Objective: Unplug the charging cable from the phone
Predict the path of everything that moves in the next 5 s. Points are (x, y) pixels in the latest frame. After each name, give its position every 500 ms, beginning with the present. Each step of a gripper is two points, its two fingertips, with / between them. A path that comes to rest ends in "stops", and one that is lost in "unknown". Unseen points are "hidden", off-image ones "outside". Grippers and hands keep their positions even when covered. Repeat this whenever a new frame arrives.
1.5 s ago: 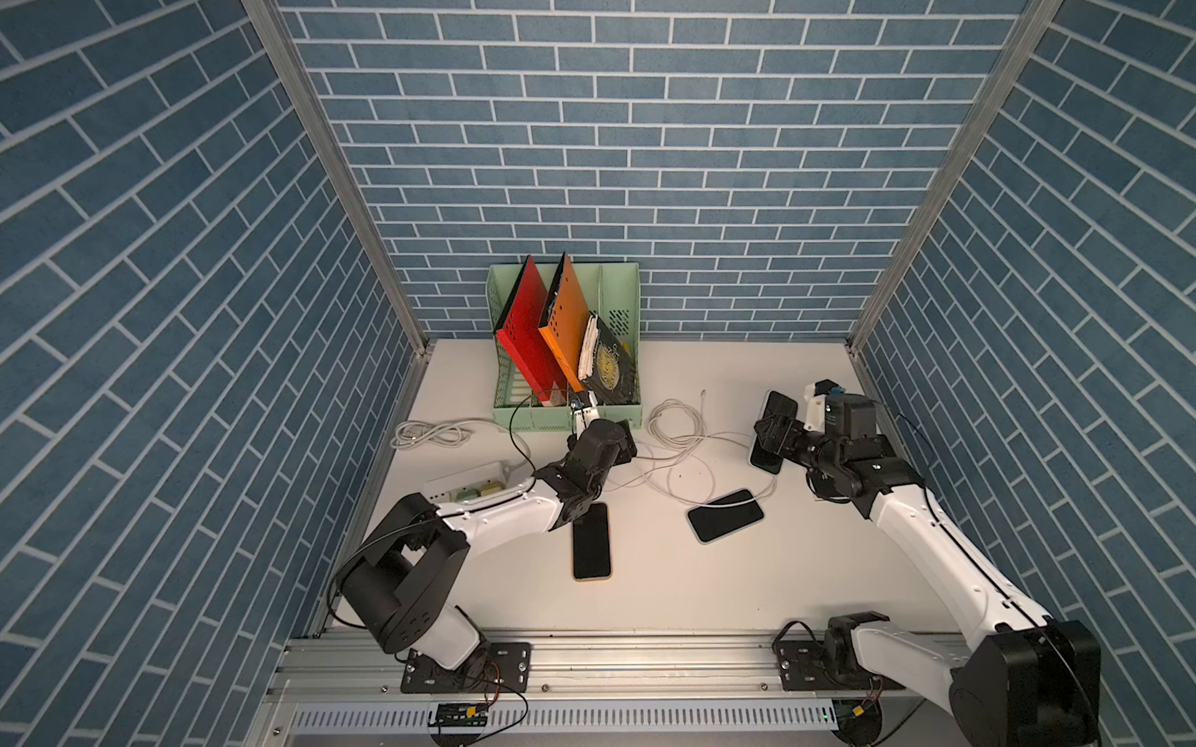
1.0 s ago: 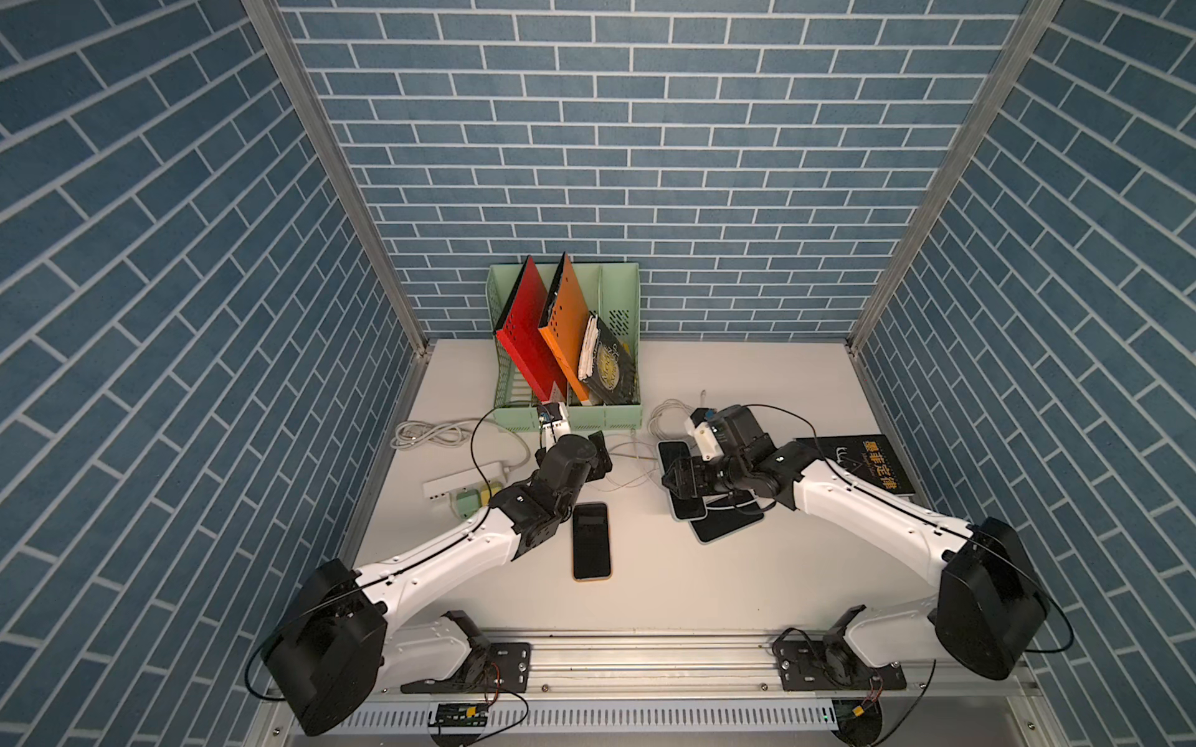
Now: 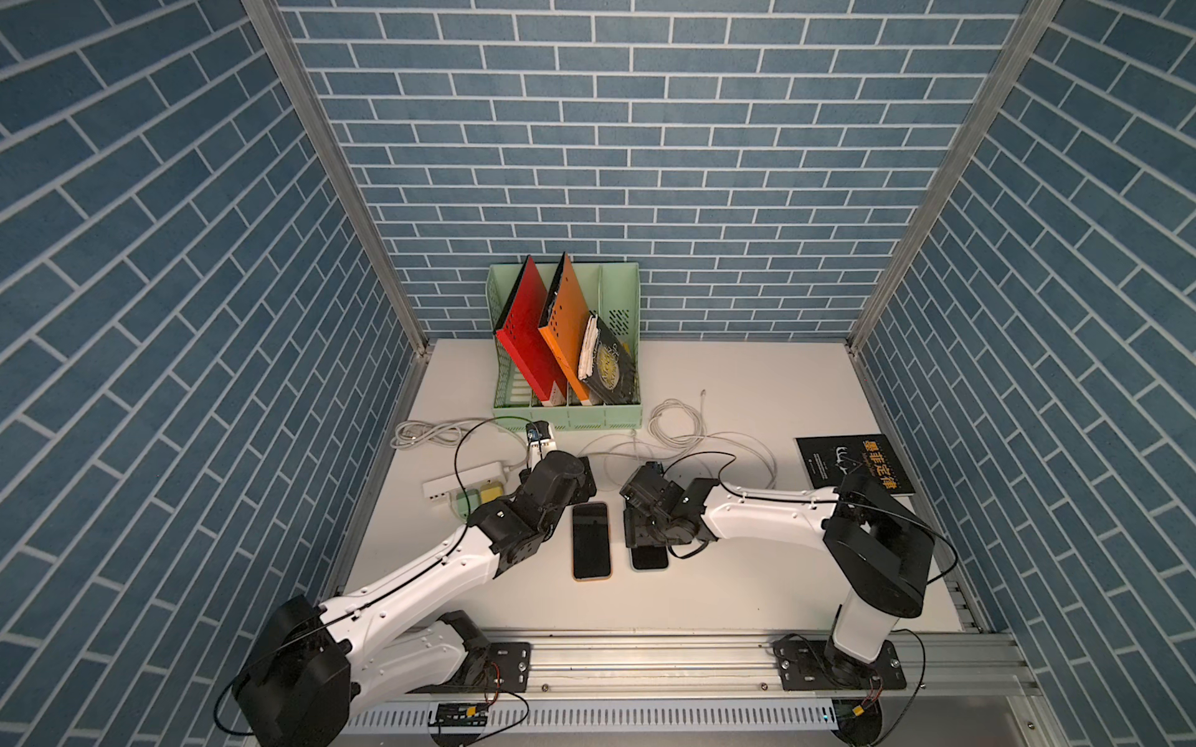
black phone with pale green case: (725, 515) (725, 515) (725, 515) (725, 515) (725, 515) (725, 515) (725, 515) (725, 515) (724, 513) (712, 478) (710, 474)
left gripper: (525, 471)/(587, 459) (540, 466)/(596, 459) (556, 462)/(605, 458) (590, 454)/(618, 455) (602, 454)/(622, 456) (605, 457)/(624, 459) (605, 459)/(624, 461) stops
right gripper: (626, 530)/(665, 529) (666, 513)/(697, 503) (706, 496)/(728, 478) (754, 499)/(773, 478) (764, 503)/(782, 484) (758, 509)/(771, 487) (713, 521)/(712, 492) (718, 552)/(712, 519) (711, 554)/(701, 522) (691, 512)/(682, 482) (686, 489)/(682, 459)

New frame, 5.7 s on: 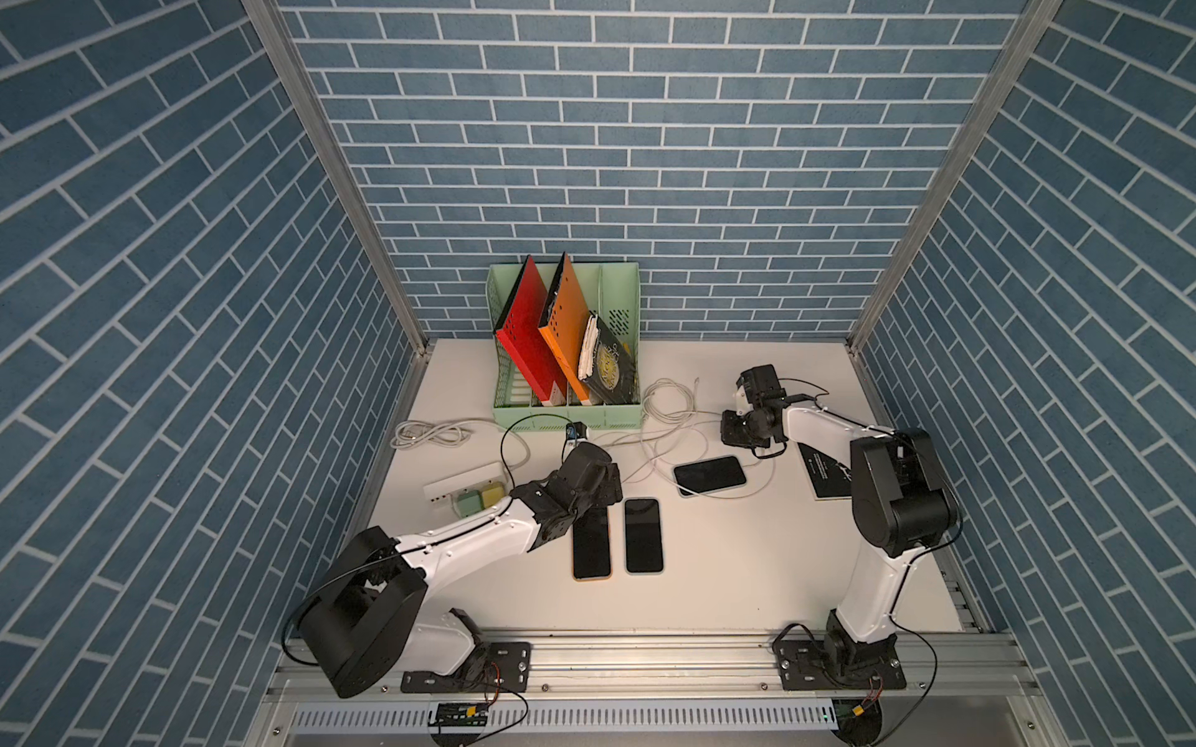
black phone with pale green case: (710, 474) (706, 487) (703, 502) stops
right gripper: (725, 443)/(725, 415) (728, 468)/(730, 440) (716, 486)/(715, 457) (679, 490)/(677, 463) (654, 490)/(647, 468) (661, 485)/(654, 464) (689, 461)/(683, 439) (704, 446)/(697, 420) (699, 448)/(692, 418) (704, 480)/(696, 448) (701, 510)/(689, 480)

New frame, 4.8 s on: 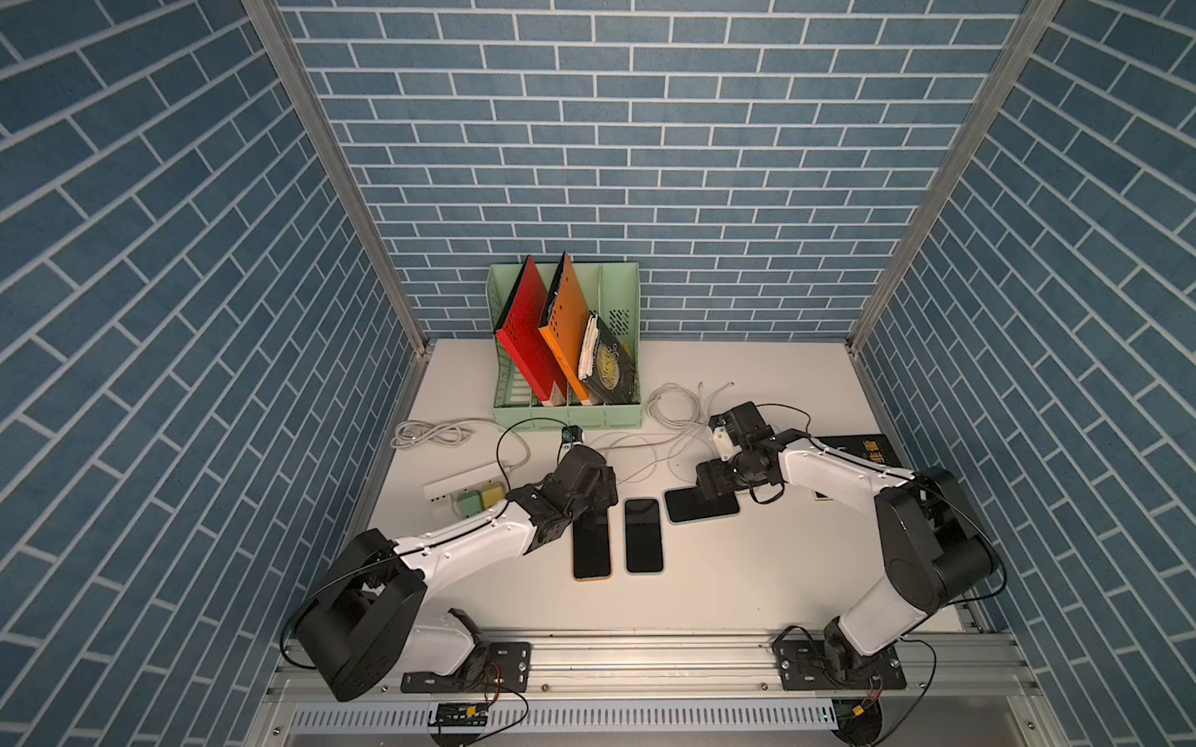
black phone with pale green case: (703, 502) (703, 502) (703, 502) (703, 502) (703, 502) (703, 502) (706, 500) (705, 500) (703, 500) (705, 458) (708, 409)
left gripper: (594, 469)/(613, 472) (592, 469)/(611, 472) (587, 474)/(605, 478) (582, 476)/(601, 480) (581, 476)/(600, 480) (581, 476)/(600, 480) (581, 476)/(600, 480) (582, 476)/(600, 479) (583, 474)/(602, 478) (591, 463)/(607, 467) (617, 441)/(634, 446)
right gripper: (706, 499)/(697, 467) (693, 527)/(676, 499) (695, 521)/(676, 495) (703, 526)/(695, 492) (705, 526)/(700, 489) (705, 523)/(701, 486) (703, 519)/(708, 484) (699, 519)/(708, 484) (695, 517)/(708, 484) (697, 472)/(714, 443) (693, 420)/(723, 402)

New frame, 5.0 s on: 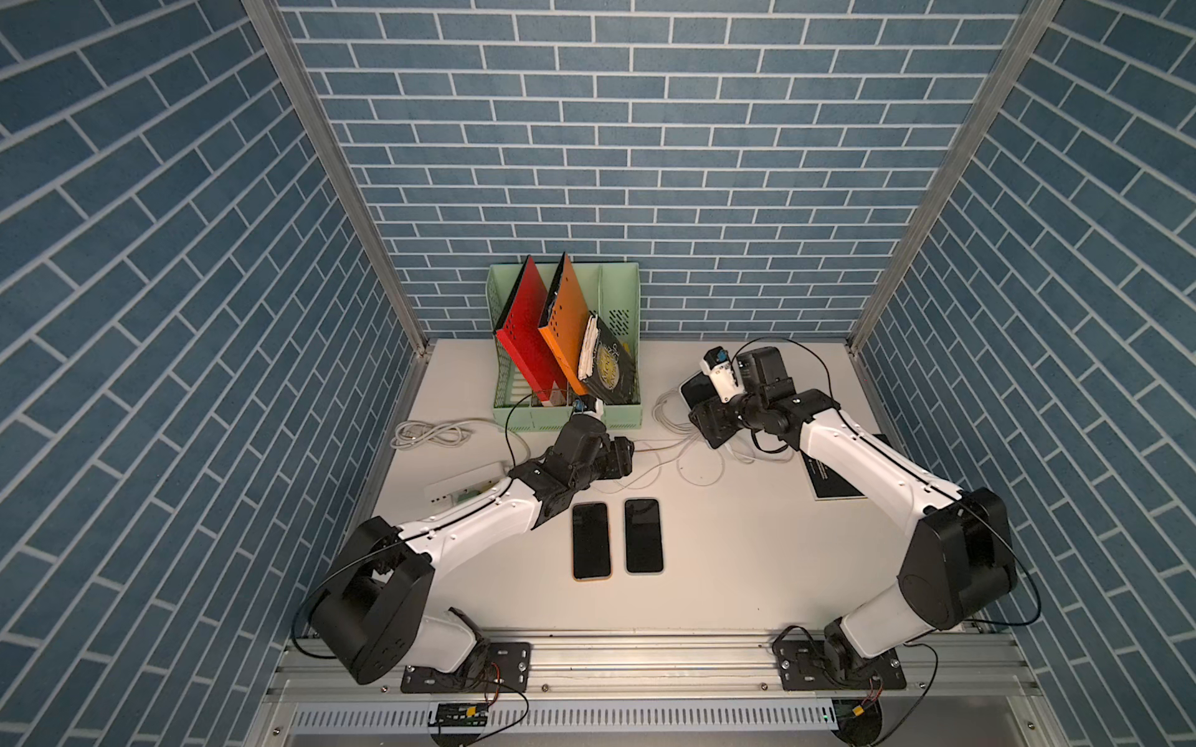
black phone with pale green case: (708, 409) (736, 398) (752, 392) (756, 390) (759, 388) (759, 388) (761, 390) (761, 386) (762, 376) (769, 364) (771, 404)
left gripper: (617, 441)/(634, 446) (675, 436)/(691, 444) (708, 446)/(725, 453) (722, 438)/(739, 443) (727, 431)/(742, 437) (733, 433)/(742, 437) (734, 433)/(740, 437) (736, 431)/(741, 434) (732, 431)/(738, 434) (722, 444)/(729, 447) (713, 449)/(721, 453)
right gripper: (693, 420)/(723, 402) (717, 397)/(753, 401) (731, 388)/(767, 397) (735, 384)/(771, 396) (738, 383)/(774, 394) (740, 383)/(774, 394) (740, 383)/(775, 396) (743, 379)/(777, 392) (745, 369)/(779, 382) (752, 359)/(785, 372) (755, 398)/(788, 409)

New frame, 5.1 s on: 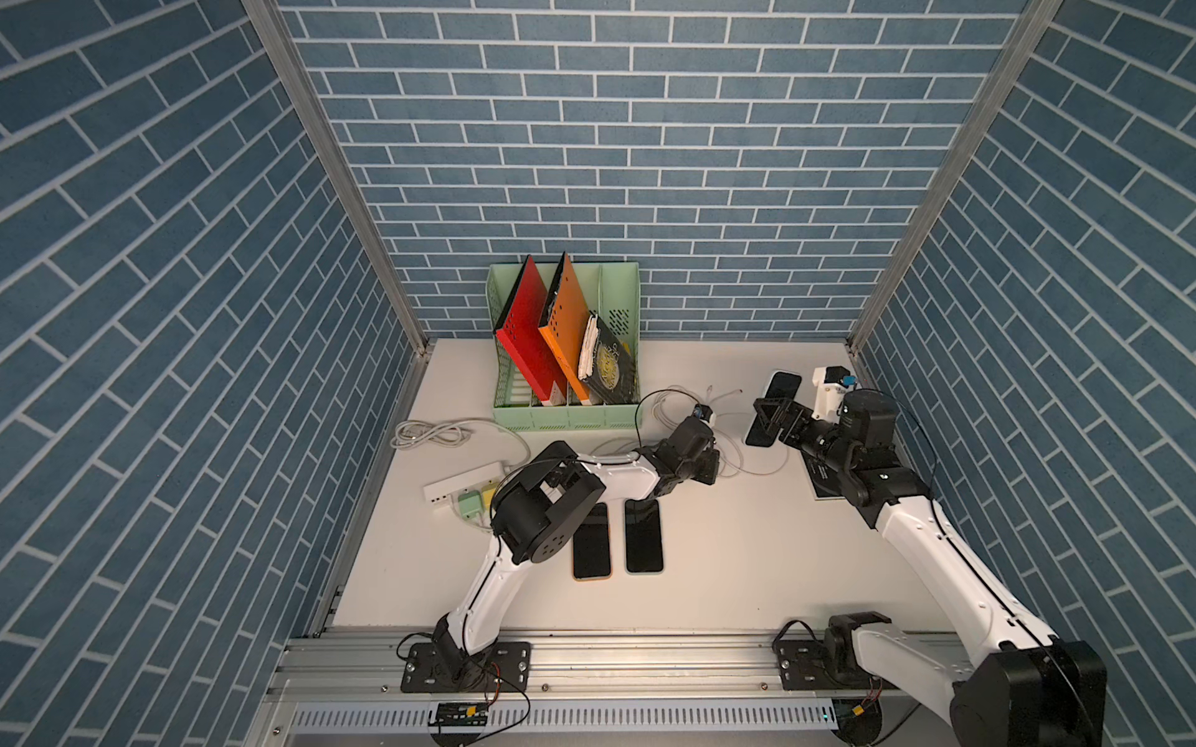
black phone with pale green case: (772, 409) (779, 444) (755, 489) (718, 533) (709, 537) (700, 532) stops
left gripper: (712, 450)/(720, 454) (706, 448)/(718, 454) (694, 431)/(711, 435) (646, 433)/(663, 437) (607, 443)/(626, 446) (604, 443)/(623, 446) (599, 441)/(618, 445) (547, 446)/(580, 442) (475, 457)/(523, 445) (430, 463)/(486, 444) (443, 452)/(497, 438)
right gripper: (755, 403)/(789, 415) (761, 441)/(796, 450) (735, 486)/(772, 490) (698, 529)/(737, 529) (688, 533)/(728, 531) (676, 522)/(718, 520) (674, 511)/(713, 505) (701, 488)/(731, 472) (749, 464)/(772, 443) (787, 449)/(825, 434) (799, 448)/(873, 453)

